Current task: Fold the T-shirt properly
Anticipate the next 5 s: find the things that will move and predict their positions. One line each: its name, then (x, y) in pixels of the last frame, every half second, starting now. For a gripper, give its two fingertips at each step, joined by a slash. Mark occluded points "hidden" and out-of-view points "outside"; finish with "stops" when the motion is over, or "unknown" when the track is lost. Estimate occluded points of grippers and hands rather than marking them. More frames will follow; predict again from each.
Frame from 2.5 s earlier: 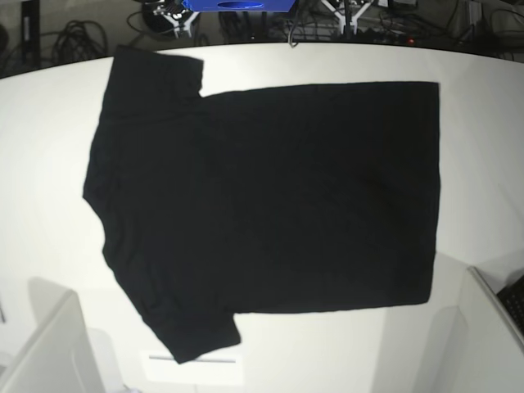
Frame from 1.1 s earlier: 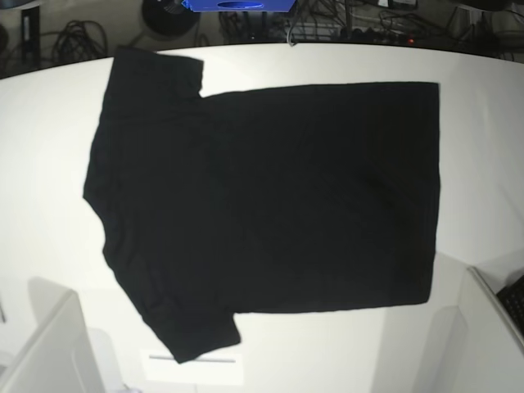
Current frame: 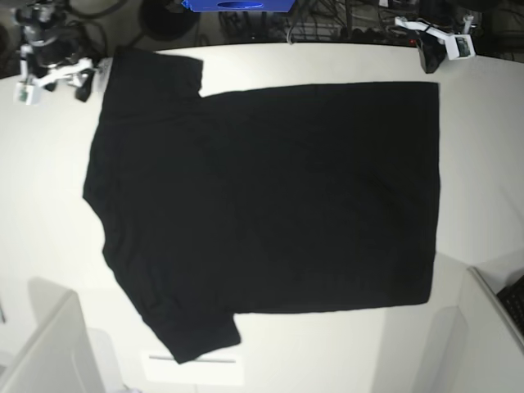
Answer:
black T-shirt: (255, 199) (255, 199) (255, 199) (255, 199) (255, 199) (255, 199) (255, 199) (255, 191) (255, 182) (257, 197) (259, 212)
robot's left gripper: (423, 61)/(423, 61) (444, 72)/(439, 73) (469, 70)/(438, 77) (460, 72)/(436, 85) (449, 75)/(425, 88) (439, 79)/(423, 96) (422, 87)/(409, 100) (415, 87)/(415, 87) (419, 67)/(419, 67) (414, 99)/(414, 99) (446, 140)/(446, 140)
robot's right gripper: (76, 104)/(49, 94) (92, 102)/(69, 92) (114, 103)/(91, 96) (130, 104)/(107, 98) (121, 96)/(121, 96) (122, 94)/(122, 94) (122, 95)/(122, 95) (122, 93)/(121, 93) (113, 80)/(113, 80) (107, 110)/(107, 110) (108, 176)/(108, 176)

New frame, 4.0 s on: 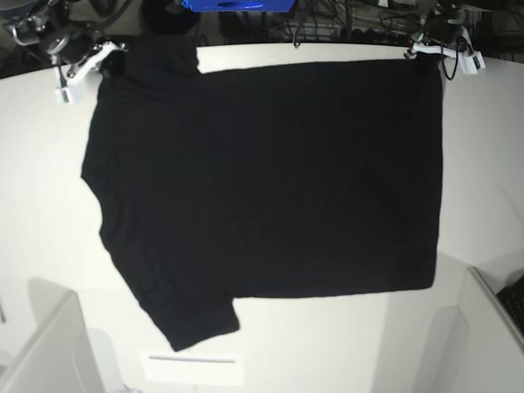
black T-shirt: (255, 182) (257, 197) (259, 212) (260, 225) (260, 226) (260, 227) (260, 227) (260, 227) (260, 227) (260, 221) (262, 191)
robot's left gripper: (419, 67)/(419, 67) (414, 99)/(414, 99) (446, 140)/(446, 140) (456, 165)/(455, 165) (444, 184)/(444, 185) (435, 193)/(435, 194) (487, 180)/(468, 211) (463, 109)/(457, 141) (452, 140)/(441, 173) (426, 155)/(424, 160) (434, 134)/(433, 135)
robot's right gripper: (113, 80)/(113, 80) (107, 110)/(107, 110) (108, 176)/(108, 176) (117, 208)/(116, 208) (123, 219)/(122, 219) (129, 219)/(124, 216) (92, 225)/(74, 215) (106, 153)/(96, 137) (103, 164)/(96, 147) (100, 178)/(96, 164) (96, 146)/(96, 146)

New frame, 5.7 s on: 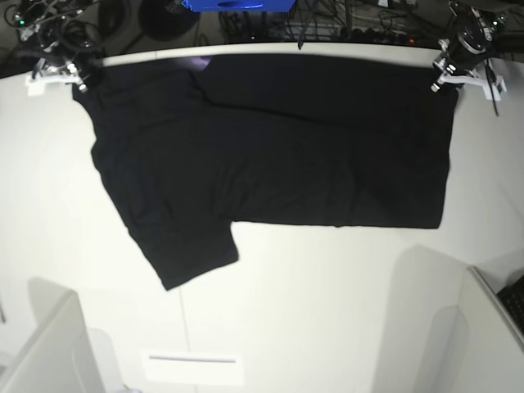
robot's left gripper: (439, 83)/(438, 84) (455, 75)/(447, 87) (516, 70)/(498, 103) (494, 140)/(494, 140) (489, 155)/(489, 155) (491, 151)/(487, 153) (499, 155)/(495, 158) (497, 149)/(493, 152) (495, 157)/(491, 160) (496, 166)/(484, 176) (497, 177)/(487, 188)
robot's right gripper: (86, 89)/(85, 88) (88, 96)/(82, 82) (50, 127)/(43, 113) (112, 237)/(99, 228) (145, 264)/(128, 253) (154, 253)/(141, 246) (154, 251)/(140, 246) (157, 249)/(142, 247) (152, 249)/(143, 248) (162, 252)/(148, 252) (154, 250)/(154, 250)

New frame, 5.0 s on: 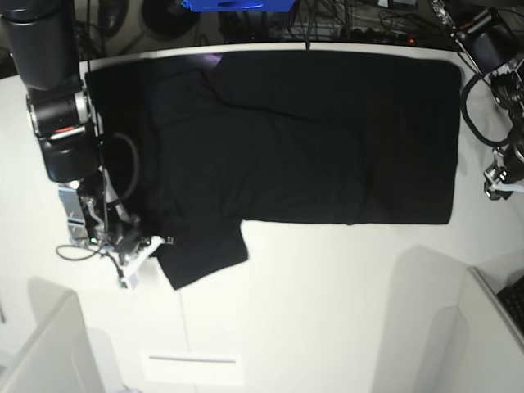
black T-shirt: (266, 143) (266, 143) (266, 143) (266, 143) (266, 144) (266, 146) (268, 144) (268, 133) (267, 118) (268, 111) (269, 108)
robot's left gripper: (497, 177)/(487, 188) (484, 197)/(464, 216) (457, 205)/(436, 219) (443, 210)/(435, 214) (426, 218)/(425, 218) (437, 209)/(436, 209) (440, 204)/(440, 205) (447, 178)/(446, 178) (453, 138)/(452, 138) (461, 121)/(460, 121) (459, 112)/(458, 112)
robot's right gripper: (154, 250)/(154, 250) (155, 250)/(154, 250) (158, 252)/(157, 252) (158, 251)/(158, 251) (161, 251)/(160, 251) (151, 254)/(150, 254) (140, 247)/(140, 247) (129, 227)/(128, 227) (108, 209)/(107, 209) (100, 166)/(99, 166) (103, 135)/(102, 135)

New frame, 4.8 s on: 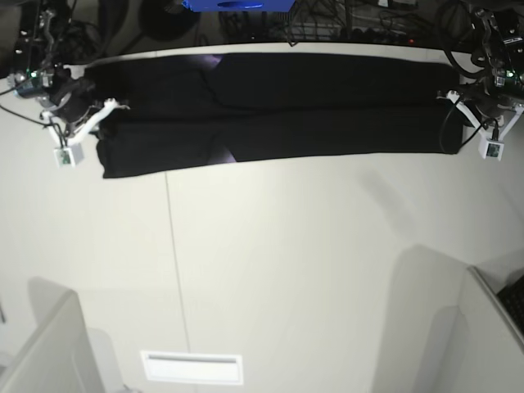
black T-shirt: (269, 109) (269, 107) (270, 106) (271, 106) (275, 105) (286, 105) (296, 104) (293, 105) (269, 106) (256, 108) (252, 108)
robot's left gripper: (459, 112)/(458, 112) (460, 112)/(459, 112) (459, 102)/(458, 102) (512, 108)/(471, 108) (482, 95)/(451, 100) (457, 110)/(440, 114) (454, 117)/(452, 118) (471, 109)/(469, 109) (373, 112)/(371, 112) (300, 124)/(298, 124) (280, 125)/(277, 125)
robot's right gripper: (105, 144)/(105, 144) (104, 119)/(104, 119) (107, 115)/(106, 114) (98, 114)/(83, 110) (89, 123)/(74, 118) (89, 123)/(74, 118) (89, 125)/(74, 120) (127, 131)/(111, 129) (104, 139)/(88, 135) stops

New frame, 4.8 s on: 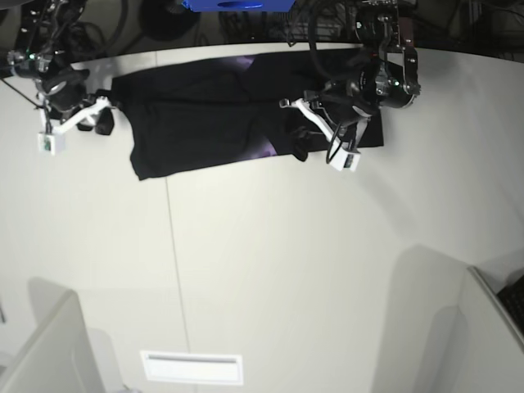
robot's left gripper: (284, 127)/(282, 127) (276, 121)/(273, 121) (275, 123)/(273, 123) (260, 131)/(230, 123) (334, 117)/(334, 117) (447, 97)/(447, 97) (425, 95)/(425, 95) (368, 110)/(367, 110) (356, 115)/(356, 115) (363, 134)/(362, 134) (361, 126)/(361, 126)
robot's right gripper: (101, 139)/(86, 135) (101, 139)/(86, 135) (101, 139)/(86, 135) (102, 139)/(86, 135) (85, 153)/(63, 150) (105, 155)/(91, 152) (146, 136)/(135, 133) (145, 132)/(138, 129) (141, 140)/(138, 136) (142, 130)/(138, 124) (133, 129)/(129, 126)

